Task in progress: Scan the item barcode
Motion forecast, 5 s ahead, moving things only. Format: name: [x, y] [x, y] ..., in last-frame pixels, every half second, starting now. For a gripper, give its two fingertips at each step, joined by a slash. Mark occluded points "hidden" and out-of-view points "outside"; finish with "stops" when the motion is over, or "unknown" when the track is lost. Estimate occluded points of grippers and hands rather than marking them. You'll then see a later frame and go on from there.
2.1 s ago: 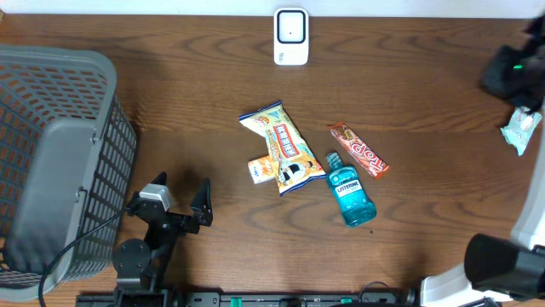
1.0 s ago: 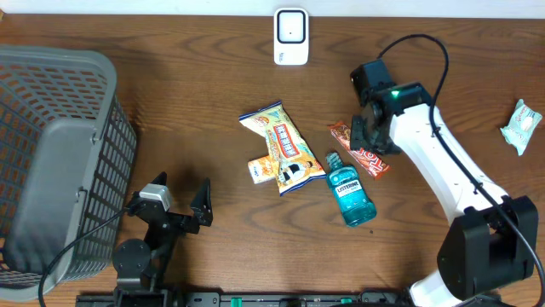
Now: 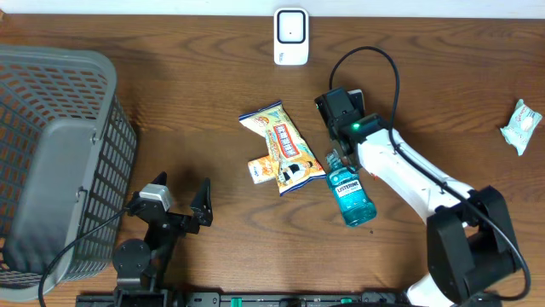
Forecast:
red candy bar: [359, 150] hidden hidden hidden [359, 150] [359, 151] [359, 152] [347, 166] [338, 156] [327, 154] [321, 163]
teal Listerine mouthwash bottle: [350, 191] [349, 192] [346, 194] [344, 196] stops
robot's right gripper: [350, 137]/[370, 133] [346, 155]/[363, 149] [337, 153]/[344, 152] [323, 163]/[323, 163] [336, 161]/[340, 162] [344, 149]/[364, 143] [354, 150]/[357, 149] [338, 165]/[338, 165] [336, 152]/[336, 152] [323, 152]/[323, 152] [319, 153]/[319, 153]

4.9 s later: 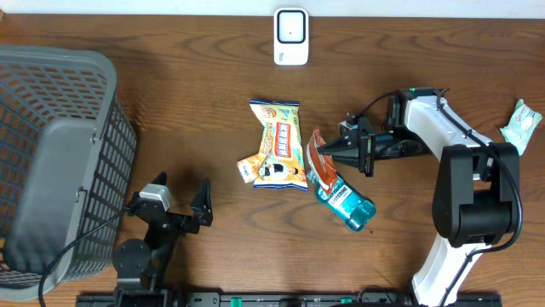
red candy bar: [321, 162] [329, 144] [338, 121] [319, 80] [306, 38] [296, 29] [331, 44] [446, 66] [509, 113] [525, 130] [525, 130]
pale mint packet: [521, 127] [521, 127] [521, 127] [521, 127] [521, 127] [521, 127] [521, 127] [521, 127] [526, 132] [543, 153] [543, 153]
robot's right gripper: [319, 153]/[319, 153] [326, 154]/[326, 154] [338, 120]/[338, 120] [317, 70]/[317, 70] [305, 7]/[305, 7] [295, 2]/[295, 2] [324, 33]/[324, 33] [469, 51]/[469, 51] [526, 109]/[526, 109] outside [444, 32]/[477, 48]

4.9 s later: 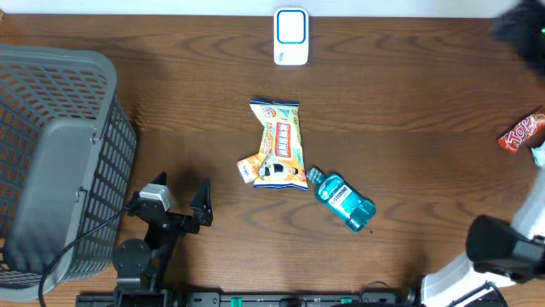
teal Listerine mouthwash bottle: [342, 200] [342, 200] [342, 200] [342, 200] [342, 200] [342, 200] [341, 200] [332, 176] [320, 141] [312, 119] [312, 119]
robot's right gripper: [502, 18]/[531, 42] [303, 120]/[336, 107] [300, 164]/[323, 149] [309, 174]/[341, 154] [303, 186]/[333, 165] [306, 182]/[324, 168] [311, 180]/[318, 174] [307, 154]/[314, 149] [310, 120]/[317, 115] [311, 108]/[319, 103] [311, 109]/[320, 103]

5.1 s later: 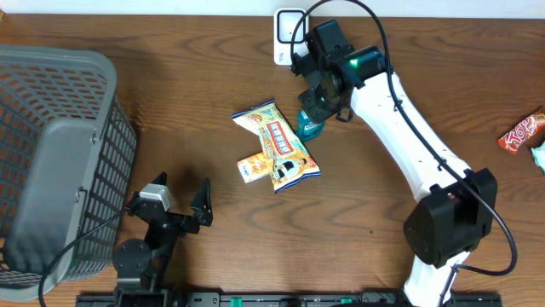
teal Listerine mouthwash bottle: [312, 119] [312, 119] [312, 119] [312, 119] [312, 119] [314, 123] [326, 132] stops
robot's right gripper: [310, 109]/[321, 103] [305, 111]/[327, 99] [300, 66]/[344, 79] [301, 84]/[333, 113] [303, 101]/[323, 121] [314, 113]/[327, 113] [325, 124]/[339, 111] [315, 125]/[340, 102] [313, 101]/[357, 111] [312, 122]/[344, 135] [322, 123]/[334, 124]

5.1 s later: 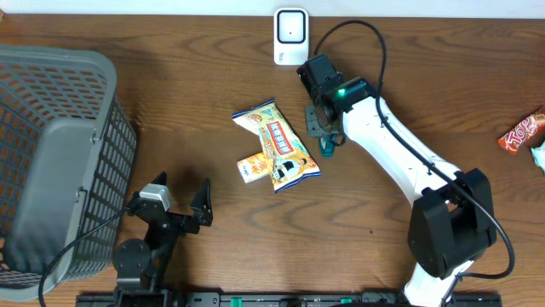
teal Listerine mouthwash bottle: [329, 131] [330, 130] [332, 130] [332, 130] [332, 130] [332, 130] [332, 130] [332, 130] [332, 130] [336, 120] [336, 124]
robot's right gripper: [321, 124]/[333, 123] [313, 127]/[331, 117] [321, 125]/[340, 117] [314, 117]/[351, 99] [329, 110]/[376, 105] [362, 136]/[414, 138] [337, 133]/[382, 135] [310, 124]/[351, 121] [315, 117]/[356, 114] [332, 115]/[340, 114] [330, 120]/[340, 118]

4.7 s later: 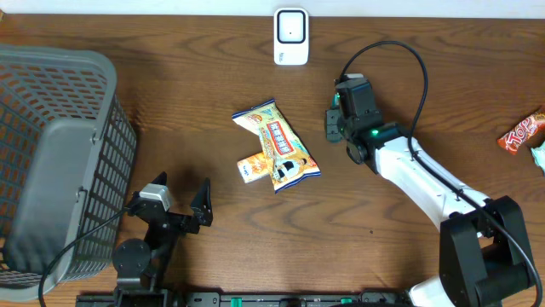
teal Listerine mouthwash bottle: [341, 118] [333, 129] [333, 129] [334, 130] [334, 131] [335, 133] [335, 135] [323, 129] [296, 111] [292, 104] [302, 97]
yellow snack bag: [278, 145] [278, 145] [278, 145] [278, 145] [278, 145] [278, 145] [278, 145] [272, 145] [265, 145] stops
small orange packet: [253, 167] [253, 167] [253, 167] [253, 167] [253, 167] [253, 167] [253, 167] [247, 167] [238, 166] stops
robot's right gripper: [333, 113]/[343, 112] [331, 129]/[341, 126] [326, 137]/[353, 125] [331, 110]/[372, 98] [317, 117]/[349, 108] [319, 130]/[348, 122] [332, 131]/[341, 128] [318, 133]/[327, 129] [305, 104]/[310, 102] [299, 94]/[301, 92] [310, 83]/[315, 77]

